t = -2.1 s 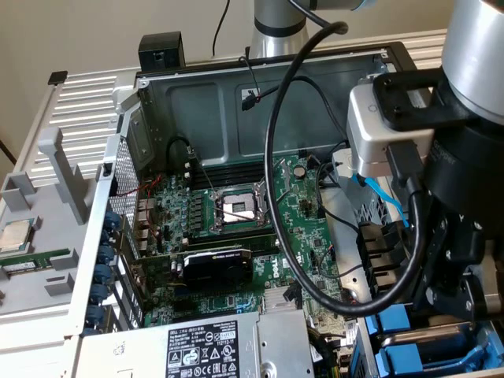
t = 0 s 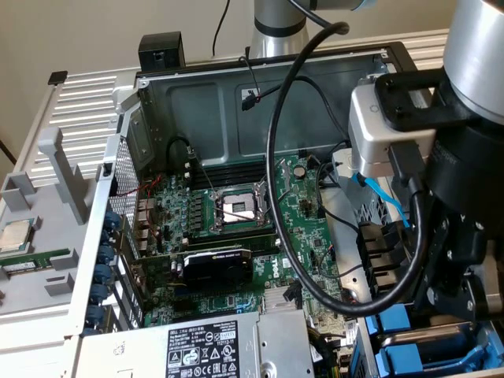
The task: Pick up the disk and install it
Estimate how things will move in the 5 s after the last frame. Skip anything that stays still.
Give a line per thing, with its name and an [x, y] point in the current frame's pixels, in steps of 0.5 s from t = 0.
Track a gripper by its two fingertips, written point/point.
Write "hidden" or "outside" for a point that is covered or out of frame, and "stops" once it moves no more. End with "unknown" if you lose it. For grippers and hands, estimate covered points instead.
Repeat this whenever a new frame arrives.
black robot gripper: [417, 313]/[410, 286] [417, 314]/[411, 286] [418, 314]/[412, 289] [419, 314]/[414, 298] [420, 312]/[417, 305] [424, 303]/[422, 296] [428, 295]/[426, 288] [429, 292]/[426, 284] [428, 290]/[426, 283] [428, 288]/[425, 281] [428, 287]/[423, 271]

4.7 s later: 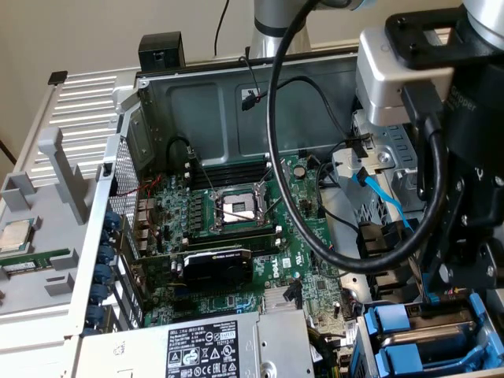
black robot gripper: [428, 287]/[425, 280] [429, 287]/[422, 265] [429, 287]/[421, 259] [429, 287]/[421, 260] [430, 287]/[420, 260] [431, 287]/[419, 260] [432, 286]/[418, 259] [434, 285]/[419, 259] [439, 283]/[421, 258] stops

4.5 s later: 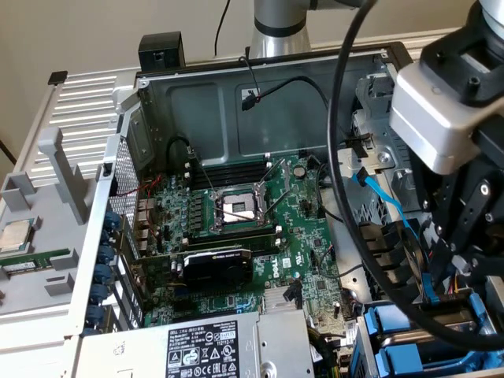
black robot gripper: [439, 283]/[421, 259] [439, 282]/[419, 260] [438, 281]/[418, 260] [438, 280]/[417, 259] [436, 274]/[414, 255] [433, 268]/[412, 249] [432, 267]/[411, 247] [433, 267]/[411, 247] [434, 265]/[409, 248] stops

